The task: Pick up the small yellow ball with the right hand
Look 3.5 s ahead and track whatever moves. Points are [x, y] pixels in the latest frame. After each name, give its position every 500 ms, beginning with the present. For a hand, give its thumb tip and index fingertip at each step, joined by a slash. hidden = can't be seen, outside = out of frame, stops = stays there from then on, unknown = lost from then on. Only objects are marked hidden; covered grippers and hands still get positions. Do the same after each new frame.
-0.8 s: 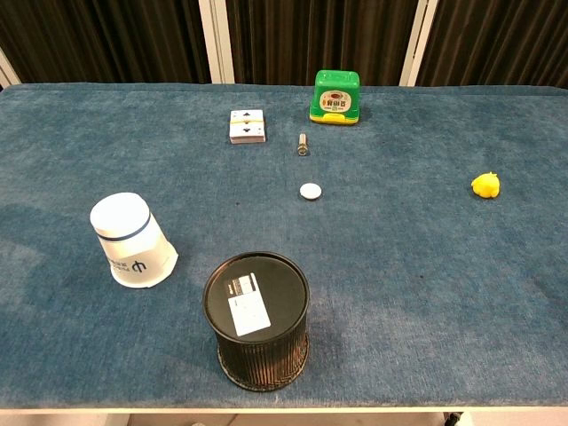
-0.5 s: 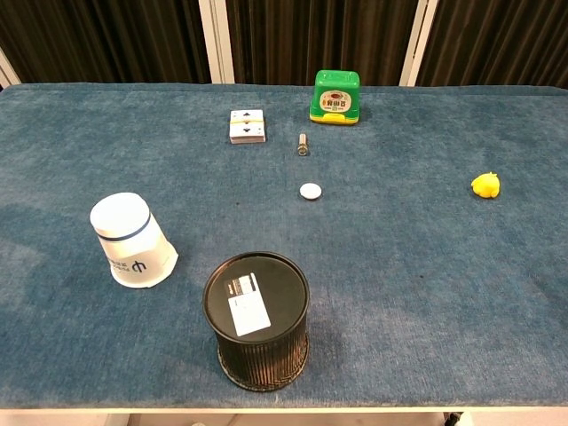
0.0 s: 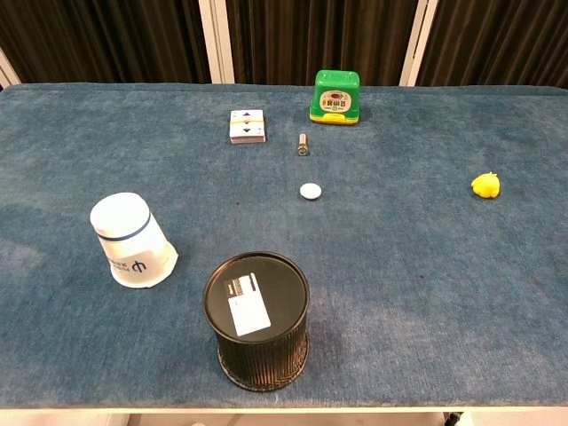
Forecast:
small yellow toy ball: [485, 185] [485, 185] [485, 185] [485, 185] [485, 185] [485, 182] [488, 163] [478, 105]
black and silver robot hand: outside outside [531, 202]/[516, 160] [517, 204]/[503, 167] [497, 204]/[487, 174] [486, 197]/[477, 177] [485, 177]/[475, 161] [475, 121]/[464, 100]

